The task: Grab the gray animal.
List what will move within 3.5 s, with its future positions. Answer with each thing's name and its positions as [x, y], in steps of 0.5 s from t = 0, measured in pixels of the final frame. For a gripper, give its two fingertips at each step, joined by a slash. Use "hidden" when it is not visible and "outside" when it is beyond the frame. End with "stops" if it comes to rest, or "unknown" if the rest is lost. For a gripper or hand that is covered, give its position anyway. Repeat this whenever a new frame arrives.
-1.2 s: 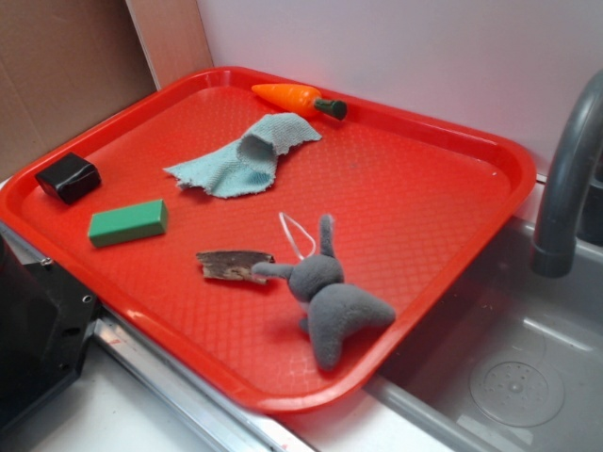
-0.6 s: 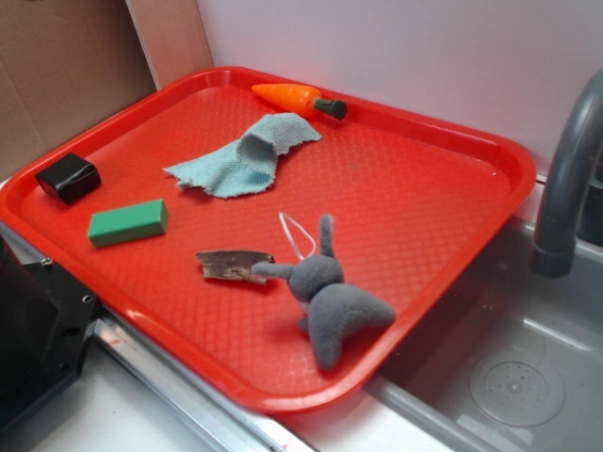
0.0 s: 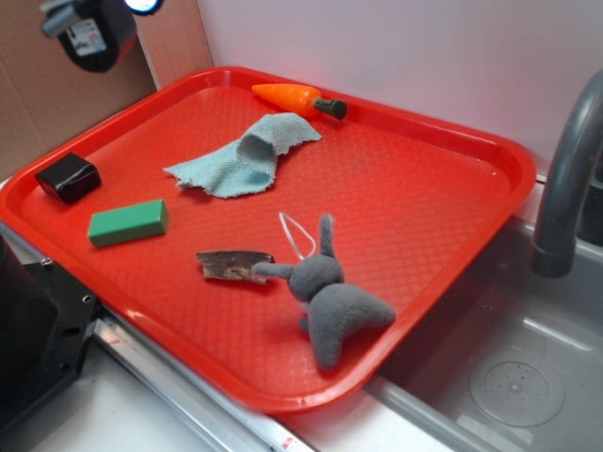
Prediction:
gray plush bunny: [334, 301] [334, 301] [334, 301] [336, 301] [341, 300] [332, 272] [269, 133] [219, 23]
robot's right gripper: [172, 18]/[148, 56] [252, 74]/[179, 124] [313, 160]/[242, 215] [352, 254]/[282, 302] [366, 299]/[294, 344] [376, 320]/[327, 355] [308, 203]/[284, 238] [199, 24]/[204, 46]

